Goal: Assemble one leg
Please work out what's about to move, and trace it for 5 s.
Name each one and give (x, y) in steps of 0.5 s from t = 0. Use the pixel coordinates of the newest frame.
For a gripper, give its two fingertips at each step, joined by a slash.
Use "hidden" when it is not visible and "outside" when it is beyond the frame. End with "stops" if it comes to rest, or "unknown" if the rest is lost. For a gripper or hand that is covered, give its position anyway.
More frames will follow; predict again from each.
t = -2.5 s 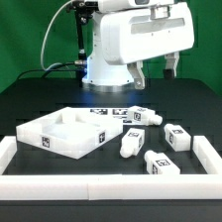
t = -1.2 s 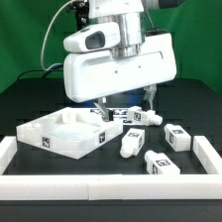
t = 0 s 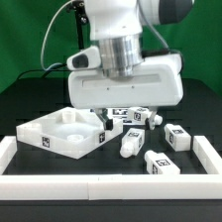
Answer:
white table leg: (133, 142) (133, 142) (135, 143) (134, 104) (126, 94) (116, 85) (116, 88) (119, 87) (133, 87) (169, 100) (187, 109)
gripper: (112, 129)/(146, 128) (121, 143)/(152, 145) (129, 144)/(143, 145) (125, 100)/(138, 100) (123, 98)/(136, 98) (111, 86)/(123, 86) (111, 90)/(123, 90) (112, 88)/(125, 87) (120, 87)/(133, 86) (160, 101)/(173, 99) (182, 111)/(195, 110)

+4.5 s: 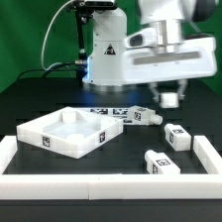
white table leg: (169, 100) (187, 109) (189, 114) (189, 120) (189, 123) stops
white table leg: (178, 137) (178, 137) (178, 137) (178, 137) (178, 137) (178, 137) (178, 137) (175, 137) (176, 129) (185, 111) (186, 101)
gripper: (160, 101)/(173, 99) (182, 111)/(195, 110) (183, 115)/(196, 114) (183, 124)/(196, 123) (170, 105)/(200, 102) (166, 113)/(200, 109) (165, 120)/(198, 115) (154, 141)/(185, 138) (163, 140)/(176, 139) (182, 112)/(194, 110) (182, 108)/(195, 107)

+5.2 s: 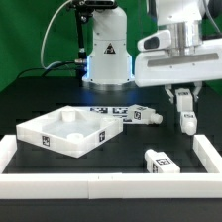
white table leg: (184, 100) (172, 100) (172, 108) (172, 113) (171, 114) (171, 114) (171, 114) (171, 114) (171, 114) (171, 114) hidden
gripper: (179, 104)/(191, 103) (167, 102)/(179, 102) (165, 110)/(176, 110) (167, 116)/(178, 115) (162, 103)/(187, 102) (156, 100)/(186, 97) (165, 107)/(197, 102) (153, 108)/(187, 103) (152, 118)/(187, 111) (140, 143)/(177, 137) (134, 171)/(171, 165)

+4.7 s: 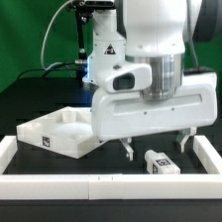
white table leg: (162, 165) (162, 165) (152, 160) (100, 137) (84, 136) (55, 146) (49, 158) (47, 159) stops
gripper: (137, 159)/(174, 152) (134, 171)/(171, 165) (140, 163)/(156, 161) (87, 137)/(103, 135) (72, 136)/(89, 134) (40, 147)/(56, 145) (37, 158)/(53, 155) (28, 156)/(62, 150) (27, 123)/(61, 117) (27, 124)/(60, 118) (23, 138)/(49, 129)

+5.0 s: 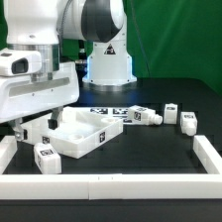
white square tabletop: (70, 131) (70, 131) (70, 131) (90, 131) (112, 135) (148, 153) (156, 155) (164, 157) stops
gripper: (23, 138)/(49, 129) (27, 145)/(53, 135) (34, 146)/(54, 138) (43, 142)/(46, 141) (75, 135)/(77, 135) (102, 156)/(104, 156) (113, 160)/(116, 160) (112, 160)/(115, 160) (102, 146)/(134, 146) (129, 113)/(164, 113) (141, 105)/(175, 106)

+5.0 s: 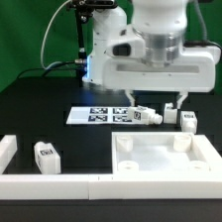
white table leg: (171, 114) (171, 114) (171, 114) (171, 114) (171, 114) (171, 114) (171, 114) (171, 114) (171, 111) (171, 108) (167, 86)
gripper: (141, 105)/(175, 106) (153, 94)/(185, 97) (161, 97)/(191, 100) (161, 98)/(191, 100) (161, 100)/(189, 103) (165, 104)/(193, 105) (163, 106)/(191, 107) (159, 109)/(185, 111) (163, 110)/(185, 112) (168, 109)/(179, 110) (163, 86)/(175, 86)

